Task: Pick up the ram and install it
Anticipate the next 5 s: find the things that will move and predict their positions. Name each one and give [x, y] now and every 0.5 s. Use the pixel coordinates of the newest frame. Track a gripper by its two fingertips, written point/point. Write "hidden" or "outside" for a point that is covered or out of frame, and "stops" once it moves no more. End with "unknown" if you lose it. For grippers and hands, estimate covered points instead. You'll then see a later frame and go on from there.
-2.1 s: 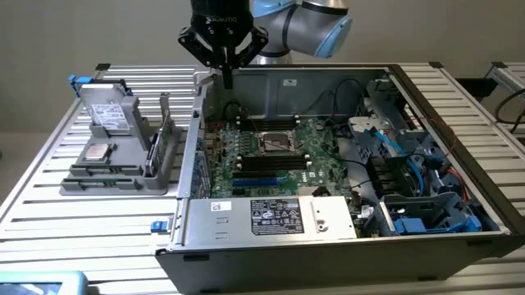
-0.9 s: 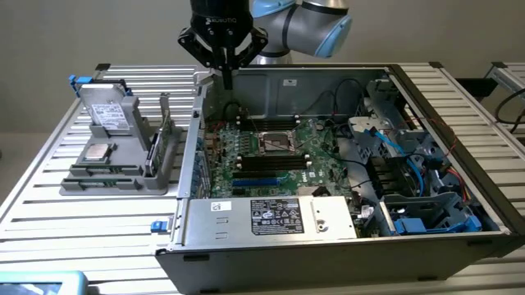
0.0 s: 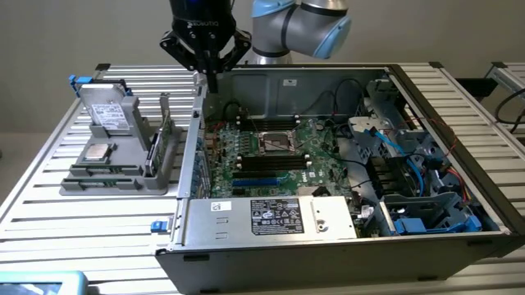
gripper: [215, 90]/[214, 90] [198, 92]/[198, 92] [184, 94]/[184, 94] [175, 97]/[175, 97] [167, 101]/[166, 101] [157, 104]/[156, 104] [148, 108]/[147, 108] [144, 109]/[144, 109] [142, 110]/[142, 110] [140, 112]/[140, 112] [137, 114]/[137, 114]

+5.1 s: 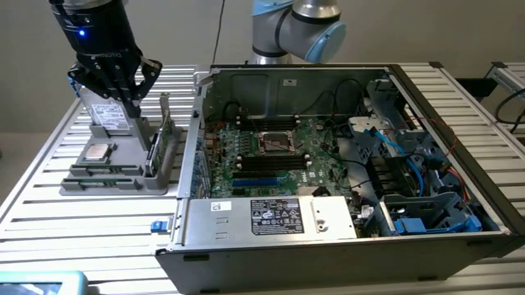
gripper: [136, 115]/[136, 115] [130, 122]/[130, 122] [117, 125]/[117, 125] [104, 129]/[104, 129] [92, 130]/[92, 130] [81, 130]/[81, 130] stops

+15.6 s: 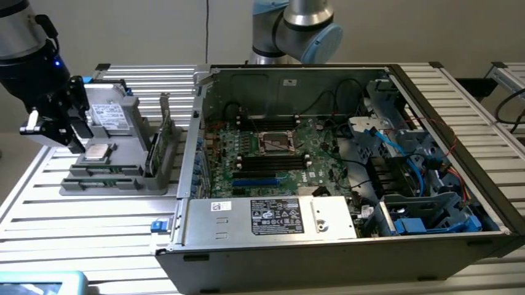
gripper: [87, 137]/[79, 151] [88, 141]/[81, 155] [90, 145]/[83, 159] [92, 148]/[85, 162] [94, 152]/[88, 166] [96, 155]/[90, 169] [98, 158]/[92, 172] [100, 161]/[94, 175] [103, 164]/[96, 177] [105, 166]/[99, 180] [106, 169]/[101, 183]

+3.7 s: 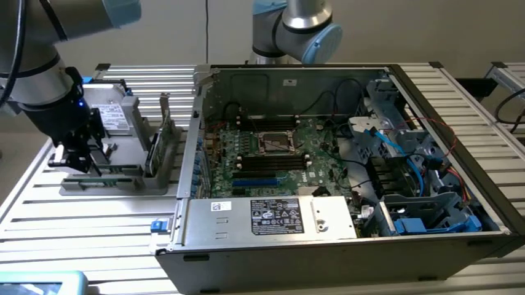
green RAM stick: [99, 184] [99, 184] [99, 184] [99, 184] [99, 184] [99, 184] [99, 184] [97, 180] [95, 175] [92, 170] [89, 164]
gripper: [101, 162]/[95, 176] [104, 165]/[97, 179] [105, 168]/[99, 181] [107, 170]/[101, 184] [109, 173]/[103, 186] [109, 174]/[103, 187] [109, 174]/[104, 188] [109, 178]/[105, 185] [105, 177]/[104, 178] [100, 170]/[100, 171] [95, 163]/[94, 164]

